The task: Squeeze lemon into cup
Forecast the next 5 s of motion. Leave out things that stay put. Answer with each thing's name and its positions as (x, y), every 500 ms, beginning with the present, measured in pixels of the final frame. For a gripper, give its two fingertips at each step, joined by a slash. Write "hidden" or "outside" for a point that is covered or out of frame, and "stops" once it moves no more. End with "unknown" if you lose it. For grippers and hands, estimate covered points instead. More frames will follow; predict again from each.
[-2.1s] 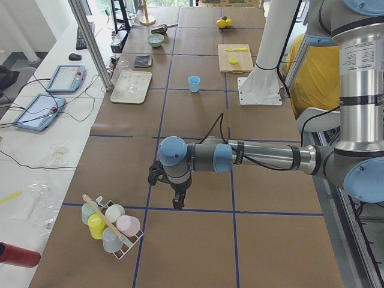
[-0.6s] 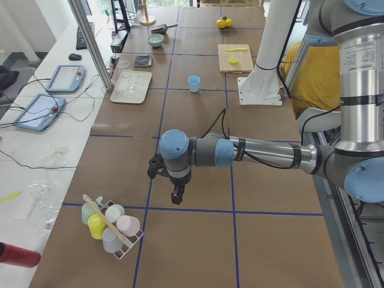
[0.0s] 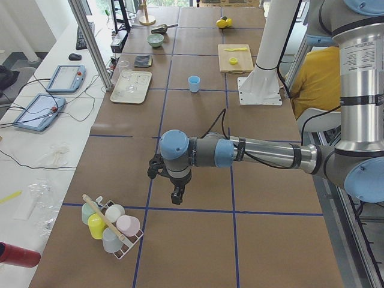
robot's left gripper: (180, 201)/(187, 181) (180, 201)/(187, 181) (180, 201)/(187, 181) (180, 200)/(186, 179) (177, 193)/(185, 173) (174, 190)/(182, 170) (174, 189)/(182, 169) (174, 189)/(182, 169) (174, 186)/(182, 167) stops
robot's right gripper: (198, 9)/(198, 6) (198, 9)/(198, 6) (198, 9)/(198, 6) (198, 9)/(198, 6) (198, 12)/(197, 9) (202, 29)/(200, 25) (219, 50)/(217, 45) (231, 60)/(229, 54) (232, 63)/(229, 57) stops

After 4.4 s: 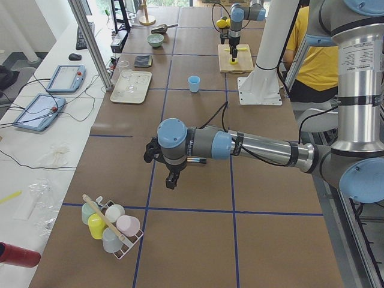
lemon slice: (233, 59) (233, 59) (233, 59) (233, 59) (234, 59) (234, 58) (232, 57) (224, 56) (213, 58) (199, 65) (197, 70)
robot's right gripper: (232, 64)/(230, 57) (232, 66)/(230, 59) (232, 66)/(230, 59) (231, 65)/(230, 60) (231, 65)/(230, 60) (231, 63)/(230, 60) (232, 60)/(231, 57) (225, 58)/(225, 55) (209, 61)/(209, 58) (193, 66)/(195, 64) (189, 72)/(190, 70)

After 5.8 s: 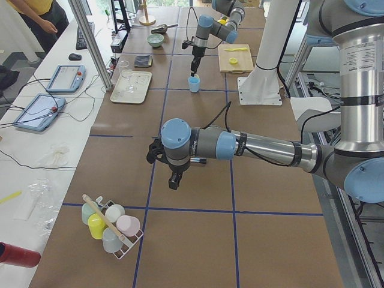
steel muddler with black tip: (187, 160) (187, 160) (187, 160) (187, 160) (187, 160) (187, 160) (187, 160) (187, 160) (187, 160) (187, 160) (186, 151)
robot's left gripper: (177, 185)/(185, 166) (177, 186)/(185, 166) (175, 180)/(184, 160) (175, 163)/(181, 145) (177, 153)/(179, 137) (176, 160)/(177, 146) (175, 164)/(177, 151) (177, 165)/(179, 152) (179, 166)/(181, 155) (180, 166)/(182, 158) (180, 158)/(181, 153)
robot's right gripper: (192, 78)/(194, 76) (191, 78)/(194, 75) (189, 71)/(193, 68) (191, 56)/(194, 52) (196, 42)/(198, 38) (198, 37)/(199, 32) stops

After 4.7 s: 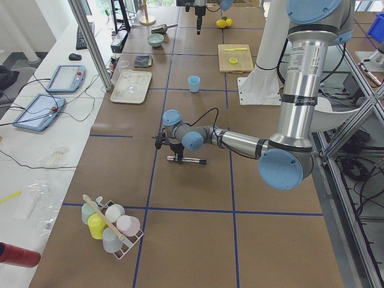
steel muddler with black tip: (187, 160) (185, 145) (183, 118) (179, 84) (179, 59) (184, 58) (187, 58) (188, 61) (189, 66) (190, 70) (190, 71)
robot's left gripper: (180, 164)/(181, 159) (179, 149)/(180, 145) (177, 114)/(180, 110) (175, 78)/(179, 76) (170, 55)/(174, 53) (178, 54)/(181, 52) (182, 56)/(185, 54) (183, 59)/(185, 56) (185, 63)/(188, 61) (186, 68)/(189, 66) (186, 69)/(189, 67)

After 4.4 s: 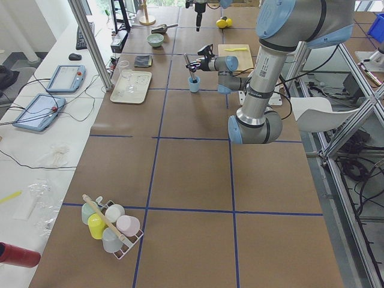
steel muddler with black tip: (190, 70) (190, 70) (191, 71) (191, 72) (191, 64) (187, 56) (180, 49) (177, 65) (181, 106) (184, 147) (184, 157)
robot's left gripper: (186, 67)/(189, 65) (186, 69)/(189, 67) (186, 69)/(189, 67) (187, 70)/(189, 68) (187, 66)/(189, 64) (183, 48)/(186, 46) (175, 37)/(178, 35) (166, 57)/(169, 55) (165, 104)/(168, 101) (177, 151)/(178, 147) (178, 169)/(179, 165)
robot's right gripper: (197, 33)/(199, 29) (198, 33)/(199, 29) (197, 34)/(199, 29) (197, 34)/(199, 29) (197, 33)/(199, 29) (195, 30)/(197, 26) (194, 25)/(195, 20) (193, 21)/(195, 16) stops

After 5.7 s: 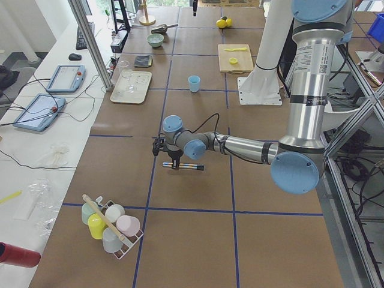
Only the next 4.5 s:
robot's left gripper: (177, 170)/(178, 166) (177, 171)/(178, 166) (178, 171)/(179, 166) (176, 169)/(178, 156) (159, 166)/(165, 150) (154, 194)/(162, 174) (163, 193)/(168, 172) (165, 195)/(170, 174) (163, 196)/(169, 175) (168, 206)/(174, 185)
robot's right gripper: (195, 18)/(195, 14) (195, 18)/(195, 14) (195, 18)/(195, 14) (195, 18)/(195, 14) (194, 17)/(194, 12) (193, 13)/(193, 9) (191, 12)/(190, 7) (192, 10)/(192, 6) (196, 10)/(196, 5) (197, 10)/(196, 5)

